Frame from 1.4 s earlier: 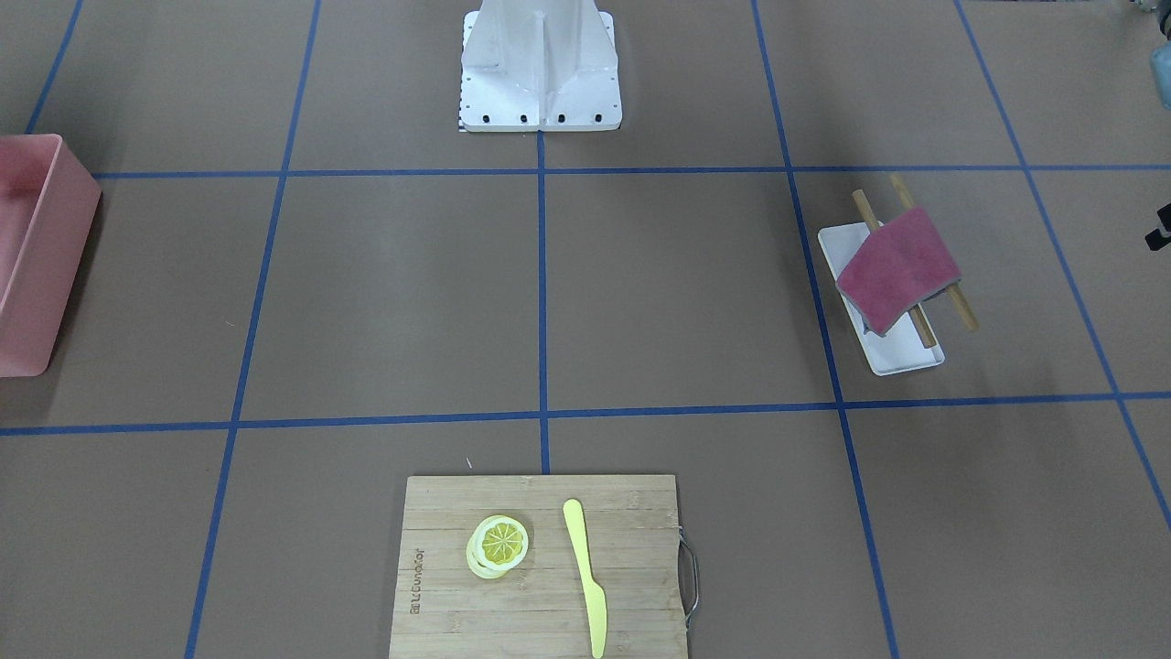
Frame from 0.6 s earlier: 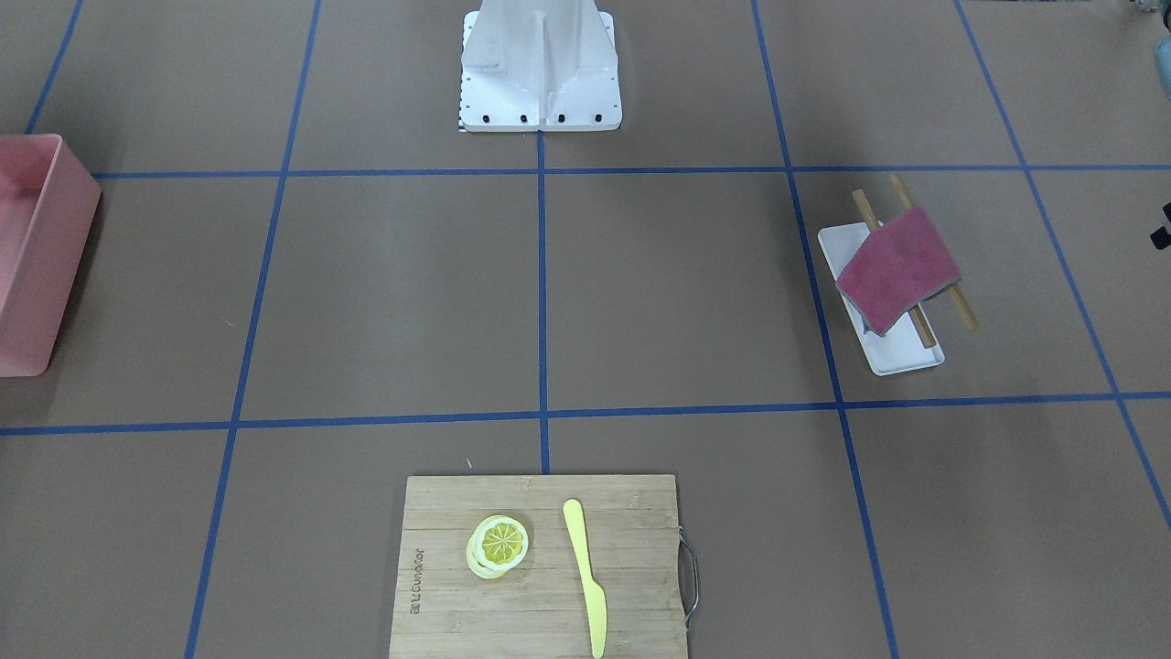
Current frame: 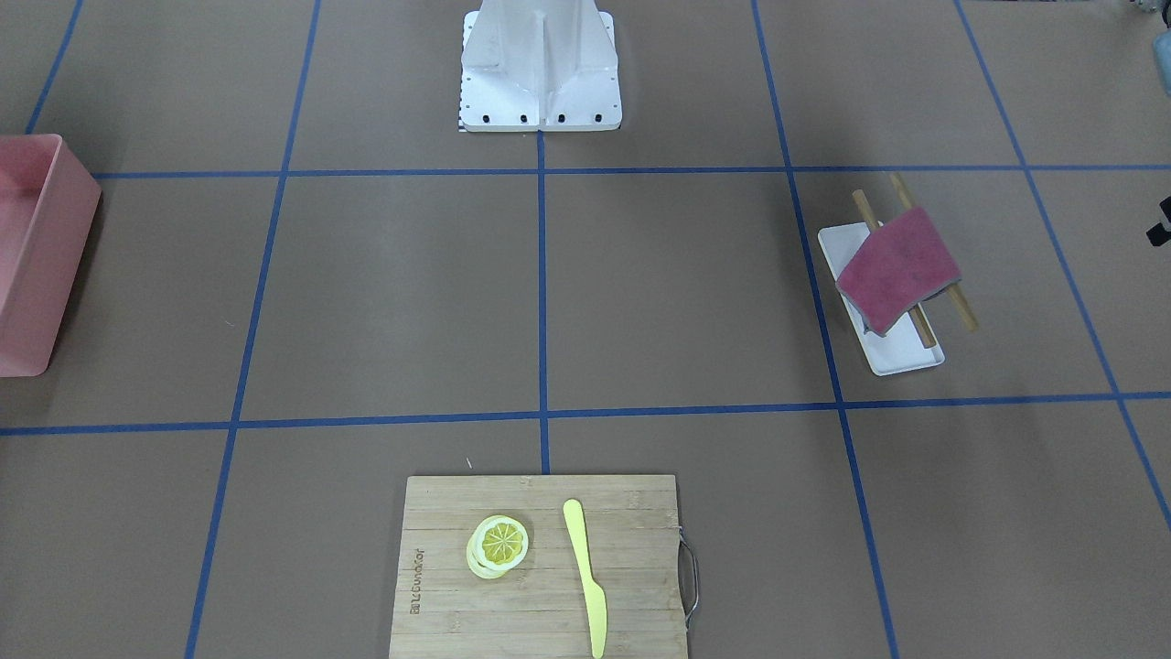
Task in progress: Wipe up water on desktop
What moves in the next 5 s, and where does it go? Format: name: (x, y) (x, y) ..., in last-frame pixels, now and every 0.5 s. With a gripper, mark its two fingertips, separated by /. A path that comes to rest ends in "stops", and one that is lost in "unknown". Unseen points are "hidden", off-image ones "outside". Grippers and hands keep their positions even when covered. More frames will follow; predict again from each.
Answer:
pink cloth: (897, 269) (897, 269) (897, 269) (897, 269) (897, 269) (897, 269) (895, 270) (893, 270) (891, 271) (859, 247) (757, 245)
robot's left gripper: outside/(1153, 241) outside/(1136, 239) (1167, 250)/(1108, 239) (1127, 249)/(1074, 244) (1010, 243)/(961, 249) (963, 238)/(919, 248) (950, 242)/(918, 250) (945, 244)/(918, 251) (931, 248)/(929, 248) (906, 226)/(905, 226) (798, 224)/(796, 224)

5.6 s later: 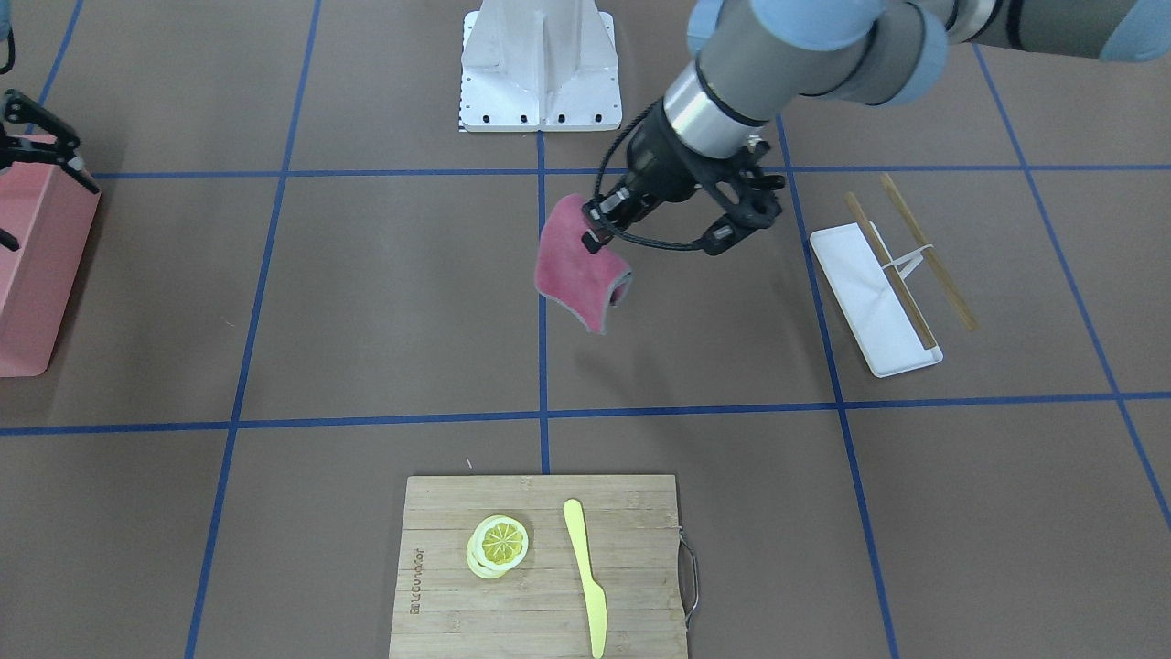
pink cloth: (580, 264) (528, 269) (476, 275) (472, 260) (469, 245) (468, 232) (475, 228) (487, 224) (503, 221) (505, 220) (414, 233)
robot's left gripper: (592, 244)/(589, 246) (502, 265)/(500, 266) (485, 253)/(483, 254) (478, 226)/(476, 227) (479, 212)/(477, 214) (476, 208)/(474, 209) (476, 206)/(474, 208) (476, 202)/(474, 203) (552, 189)/(521, 210) (763, 224)/(719, 247) (965, 245)/(911, 254)
robot's right gripper: (93, 190)/(19, 242) (290, 161)/(228, 223) (429, 160)/(381, 210) (455, 164)/(410, 209) (465, 169)/(425, 208) (471, 171)/(432, 207) (460, 190)/(452, 197) (464, 188)/(461, 190) (474, 187)/(472, 189) (526, 192)/(524, 193) (469, 202)/(466, 202)

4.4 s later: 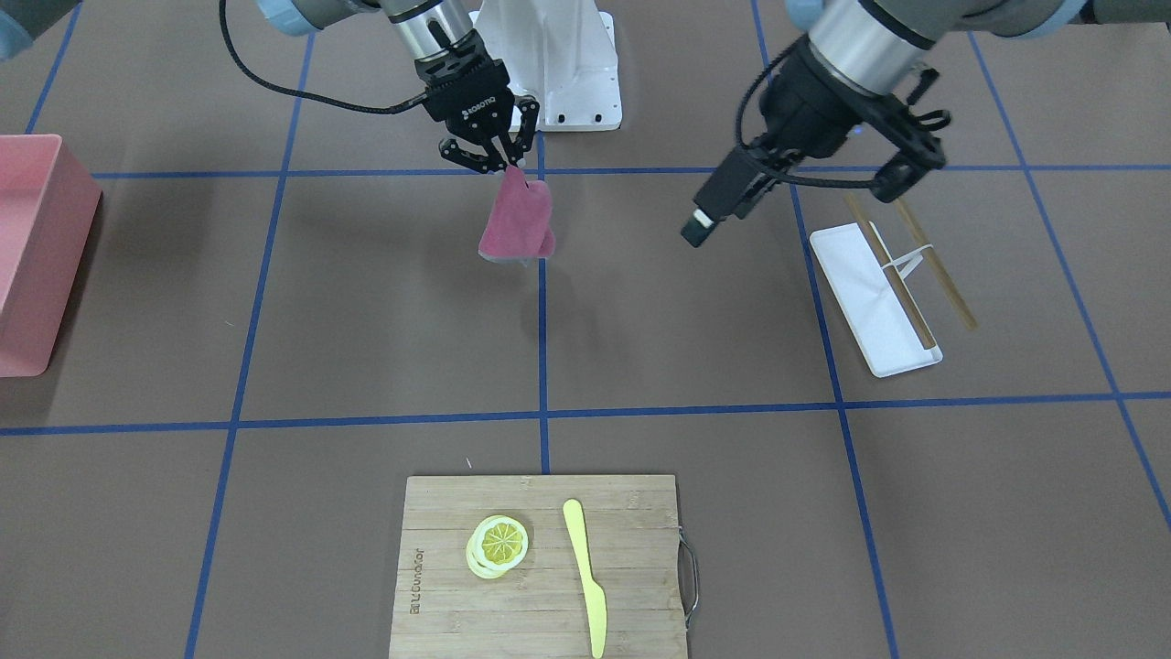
pink cloth: (518, 218) (427, 231) (336, 244) (330, 248) (346, 242) (346, 235) (389, 223) (360, 214) (227, 211) (94, 207) (26, 224)
robot's left gripper: (733, 215)/(689, 240) (939, 246)/(886, 256) (1094, 241)/(1031, 241) (1141, 231)/(1075, 231) outside/(1110, 230) outside/(1124, 221) outside/(1135, 213) stops
robot's right gripper: (523, 191)/(520, 192) (487, 201)/(484, 202) (317, 218)/(314, 218) (335, 219)/(333, 220) (476, 200)/(473, 200) (356, 207)/(354, 207) (347, 195)/(344, 196) (459, 183)/(456, 183) (322, 201)/(319, 201) (119, 174)/(116, 175) outside

